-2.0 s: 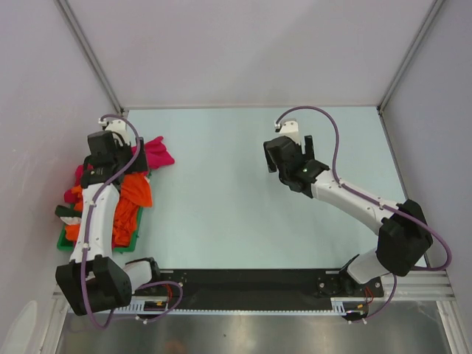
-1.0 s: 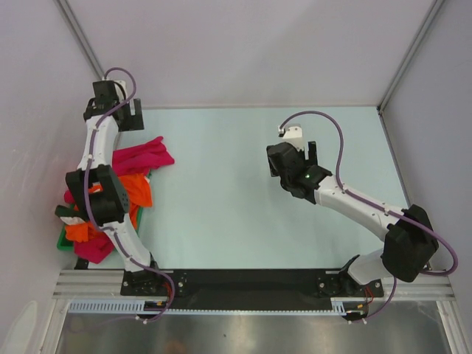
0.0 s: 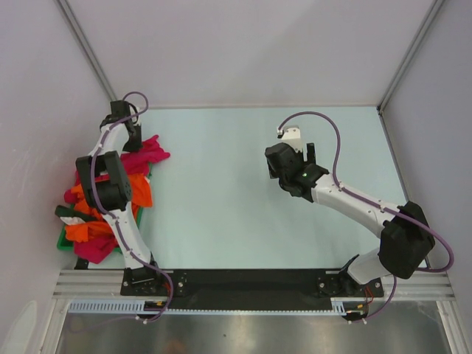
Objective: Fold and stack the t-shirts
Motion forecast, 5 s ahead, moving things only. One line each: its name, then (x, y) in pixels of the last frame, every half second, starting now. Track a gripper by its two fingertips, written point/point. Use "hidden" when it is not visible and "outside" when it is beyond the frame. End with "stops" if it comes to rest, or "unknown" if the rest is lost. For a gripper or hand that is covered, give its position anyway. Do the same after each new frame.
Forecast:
crimson t-shirt: (127, 161) (143, 140) (169, 139) (174, 123) (202, 133) (232, 174) (235, 184) stops
robot's left gripper: (136, 152)/(136, 152) (150, 122)/(150, 122) (185, 106)/(185, 106) (165, 58)/(165, 58) (193, 61)/(193, 61) (226, 120)/(239, 130) (164, 121)/(187, 127) (162, 149)/(186, 156) (127, 155)/(150, 155) (141, 151)/(162, 151) (147, 155)/(168, 156)
robot's right gripper: (280, 165)/(306, 162) (274, 165)/(300, 162) (265, 162)/(291, 158) (268, 162)/(295, 158) (275, 158)/(303, 156) (293, 141)/(324, 142) (284, 149)/(310, 146) (289, 152)/(293, 151) (276, 147)/(285, 147) (281, 153)/(291, 154) (270, 140)/(280, 141)

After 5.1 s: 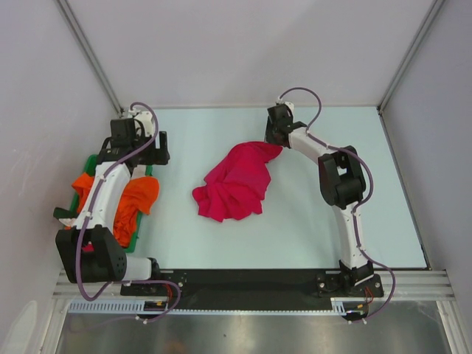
crimson t-shirt: (235, 184) (235, 184) (235, 184) (237, 185) (247, 181) (257, 178) (263, 180) (268, 181) (274, 187) stops
robot's left gripper: (148, 156)/(169, 157) (150, 157)/(171, 158) (152, 157)/(173, 159) (157, 158)/(178, 161) (188, 158)/(206, 163) (193, 163)/(211, 167) (201, 176)/(216, 184) (202, 181)/(217, 189) (204, 174)/(219, 181) (215, 185)/(228, 193) (207, 196)/(219, 205)
robot's right gripper: (270, 140)/(280, 141) (276, 143)/(285, 144) (280, 148)/(285, 148) (287, 152)/(287, 152) (310, 122)/(310, 122) (326, 130)/(326, 130) (329, 133)/(329, 133) (354, 134)/(354, 134) (358, 144)/(358, 144) (349, 146)/(349, 146) (348, 147)/(348, 147)

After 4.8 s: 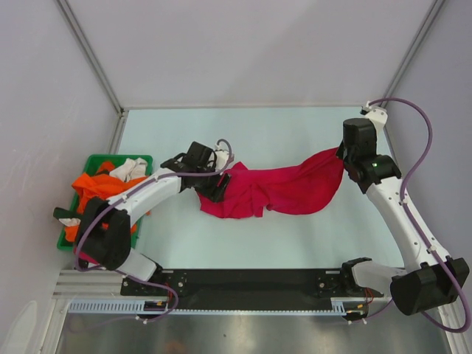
crimson t-shirt: (273, 188) (272, 189) (271, 190) (271, 190) (271, 190) (271, 190) (271, 190) (271, 190) (271, 190) (270, 188) (256, 176)
robot's left gripper: (211, 191)/(223, 199) (204, 204)/(216, 213) (195, 205)/(208, 211) (201, 208)/(207, 211) (204, 210)/(204, 210) (199, 207)/(207, 210) (199, 209)/(207, 213) (199, 208)/(207, 211) (201, 205)/(208, 208) (204, 205)/(204, 205) (186, 148)/(186, 148)
robot's right gripper: (348, 147)/(348, 147) (346, 149)/(346, 149) (347, 151)/(347, 151) (346, 150)/(346, 150) (345, 152)/(345, 152) (344, 153)/(344, 153) (343, 154)/(343, 154) (344, 155)/(344, 155) (343, 155)/(343, 155) (343, 155)/(343, 155) (345, 138)/(345, 138)

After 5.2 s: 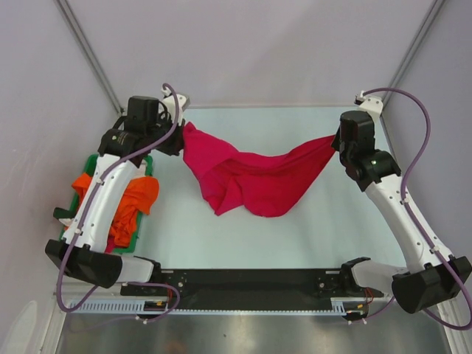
crimson t-shirt: (251, 173) (256, 180) (257, 185) (257, 186) (257, 187) (257, 187) (257, 187) (255, 184) (241, 166) (249, 178) (238, 185)
robot's left gripper: (183, 145)/(183, 145) (183, 169)/(183, 169) (189, 194)/(189, 194) (192, 185)/(192, 185) (191, 188)/(193, 188) (192, 193)/(193, 193) (189, 188)/(194, 191) (190, 192)/(190, 192) (169, 118)/(169, 118) (179, 150)/(179, 150) (147, 141)/(147, 141)
robot's right gripper: (344, 134)/(344, 134) (342, 136)/(342, 136) (340, 142)/(340, 142) (340, 146)/(340, 146) (339, 147)/(339, 147) (339, 148)/(339, 148) (339, 148)/(339, 148) (338, 148)/(338, 148) (338, 146)/(338, 146) (342, 146)/(342, 146) (363, 121)/(363, 121)

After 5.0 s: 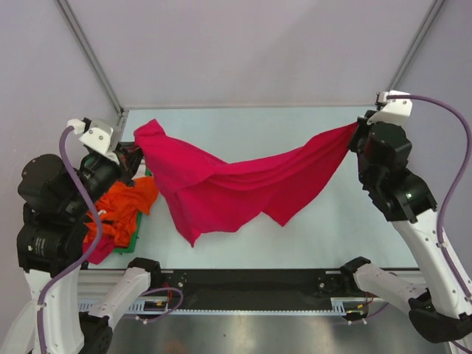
crimson t-shirt: (237, 184) (256, 199) (257, 202) (257, 203) (257, 203) (256, 203) (256, 203) (256, 203) (256, 203) (256, 203) (248, 195)
robot's left gripper: (148, 141)/(148, 141) (170, 161)/(170, 161) (182, 170)/(183, 170) (177, 155)/(192, 158) (178, 163)/(190, 164) (173, 165)/(185, 166) (173, 161)/(185, 162) (172, 162)/(184, 163) (173, 167)/(182, 167) (178, 166)/(178, 166) (166, 143)/(166, 143)
robot's right gripper: (362, 123)/(362, 123) (353, 121)/(353, 121) (329, 137)/(329, 137) (325, 138)/(325, 138) (324, 138)/(324, 138) (322, 139)/(322, 139) (319, 140)/(319, 140) (316, 142)/(316, 142) (316, 142)/(316, 142) (315, 142)/(315, 142) (318, 136)/(318, 136)

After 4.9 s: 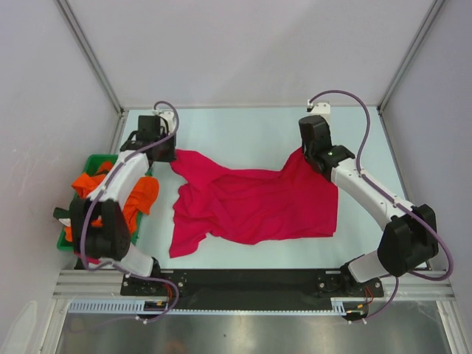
crimson t-shirt: (254, 201) (237, 180) (240, 178) (243, 170) (228, 90) (237, 143) (240, 188) (240, 163) (240, 138) (240, 120) (242, 148)
robot's left gripper: (174, 156)/(174, 156) (141, 128)/(141, 128) (117, 134)/(117, 134) (153, 98)/(153, 98) (128, 50)/(128, 50) (119, 118)/(119, 118) (95, 138)/(95, 138) (153, 110)/(153, 110) (153, 41)/(153, 41) (173, 130)/(173, 130) (170, 166)/(170, 166)
robot's right gripper: (314, 141)/(314, 141) (338, 124)/(338, 124) (362, 114)/(362, 114) (344, 88)/(344, 88) (355, 55)/(355, 55) (372, 92)/(372, 92) (410, 89)/(410, 89) (359, 79)/(359, 79) (356, 35)/(356, 35) (333, 106)/(333, 106) (338, 144)/(338, 144)

